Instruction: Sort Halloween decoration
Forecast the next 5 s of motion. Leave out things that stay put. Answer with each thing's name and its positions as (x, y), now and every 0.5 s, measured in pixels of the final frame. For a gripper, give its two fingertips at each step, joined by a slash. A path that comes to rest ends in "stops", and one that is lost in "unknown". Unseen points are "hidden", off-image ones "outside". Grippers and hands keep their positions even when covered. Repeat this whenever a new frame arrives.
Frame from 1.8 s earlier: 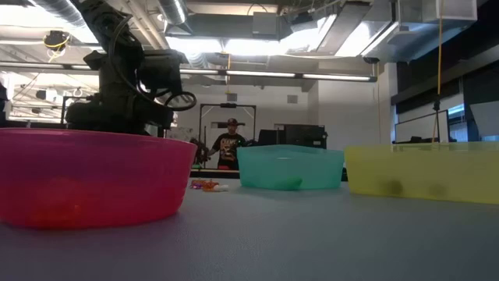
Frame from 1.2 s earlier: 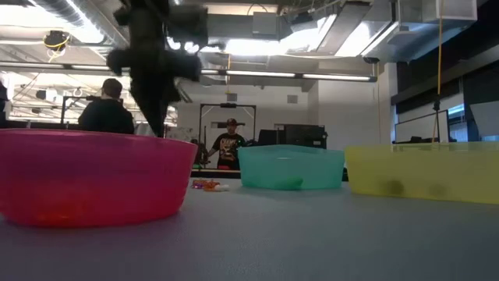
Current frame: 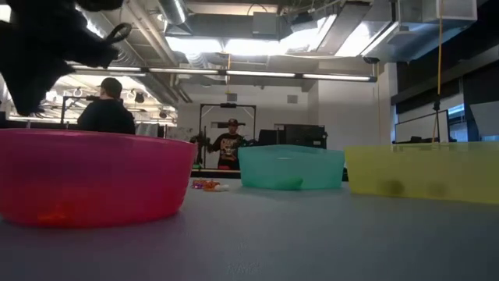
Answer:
robot's left gripper: (26, 112)/(24, 112) (42, 119)/(35, 120) (54, 122)/(40, 125) (34, 120)/(14, 121) (80, 84)/(67, 77) (180, 86)/(184, 78) (213, 112)/(224, 105) (206, 159)/(217, 159) (200, 170)/(210, 172) (198, 173)/(208, 176) (196, 179)/(205, 182)
robot's right gripper: outside outside outside outside outside outside outside/(496, 40) stops

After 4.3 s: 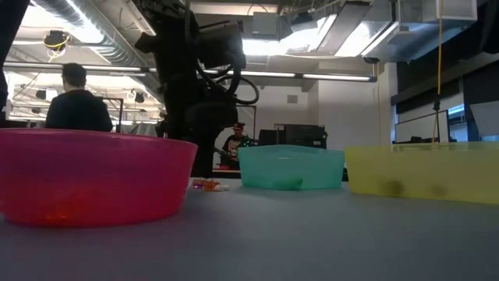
robot's left gripper: (198, 172)/(208, 174) (197, 178)/(207, 181) (197, 180)/(204, 182) (198, 180)/(202, 182) (197, 182)/(201, 184) (198, 179)/(204, 182) (198, 180)/(206, 181) (207, 178)/(216, 178) (210, 176)/(219, 177) (208, 187)/(217, 189) (202, 188)/(212, 190)

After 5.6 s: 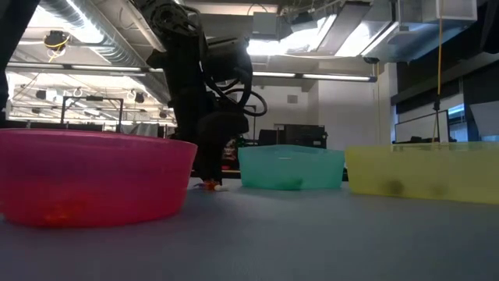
small orange decoration: (209, 183) (210, 181) (206, 154) (167, 118) (142, 109) (138, 111) hidden hidden hidden hidden hidden
robot's left gripper: (203, 190)/(208, 191) (211, 180)/(215, 181) (209, 152)/(212, 151) (178, 123)/(177, 117) (139, 112)/(131, 107) (146, 112)/(127, 104) (154, 116)/(133, 104) (162, 129)/(151, 128) (149, 145)/(138, 148) (136, 162)/(133, 166) (141, 176)/(142, 178)
robot's right gripper: outside outside outside/(497, 37) outside/(497, 38) outside/(497, 38) outside/(497, 37) outside/(497, 37) outside/(497, 37) (454, 29)/(426, 33) (290, 56)/(292, 58) (248, 60)/(255, 65)

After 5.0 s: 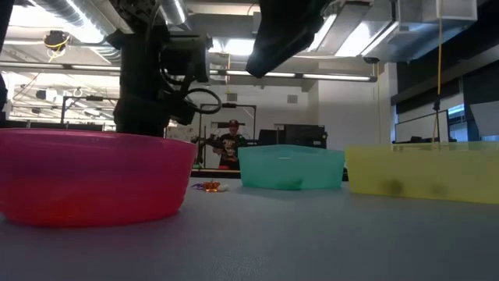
small green decoration: hidden hidden hidden hidden hidden hidden hidden hidden hidden (196, 132) (219, 116)
robot's left gripper: (141, 176)/(142, 178) (158, 177)/(163, 177) (155, 178)/(160, 177) (150, 178)/(155, 178) (149, 183)/(155, 183) (142, 187)/(148, 188) (137, 188)/(136, 189) (126, 189)/(124, 190) (125, 189)/(125, 190) (166, 163)/(166, 162) (250, 97)/(251, 95)

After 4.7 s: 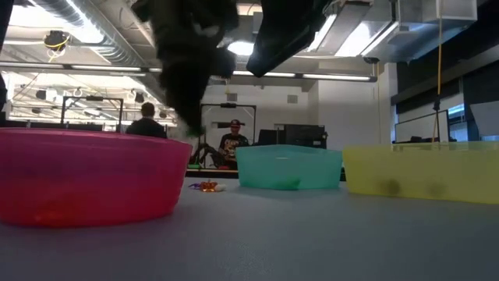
small green decoration: (196, 132) (235, 106) (262, 109) (268, 156) (272, 184) stops
robot's left gripper: (194, 137)/(194, 136) (263, 89)/(264, 88) (266, 86)/(267, 85) (260, 82)/(264, 80) (192, 30)/(195, 23) (160, 66)/(160, 59) (158, 78)/(158, 70) (160, 75)/(160, 67) stops
robot's right gripper: (249, 61)/(255, 65) (249, 61)/(256, 66) (249, 60)/(255, 66) (249, 60)/(255, 66) (242, 56)/(248, 60) (198, 46)/(209, 55) (201, 108)/(212, 113) (199, 155)/(209, 155) (202, 173)/(211, 171) (201, 173)/(210, 172) (195, 164)/(204, 163)

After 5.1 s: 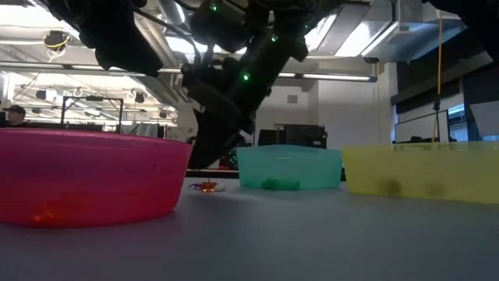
translucent amber pumpkin: (208, 187) (208, 187) (208, 187) (208, 187) (209, 187) (210, 187) (200, 167) (188, 136) (149, 82) (129, 93) (121, 147)
robot's right gripper: (191, 157)/(201, 157) (198, 158)/(209, 158) (199, 172)/(211, 171) (204, 184)/(215, 180) (207, 184)/(213, 182) (207, 181)/(213, 179) (201, 154)/(206, 157) (192, 125)/(195, 136) (137, 32)/(143, 52) (128, 41)/(135, 59) (125, 44)/(135, 66)

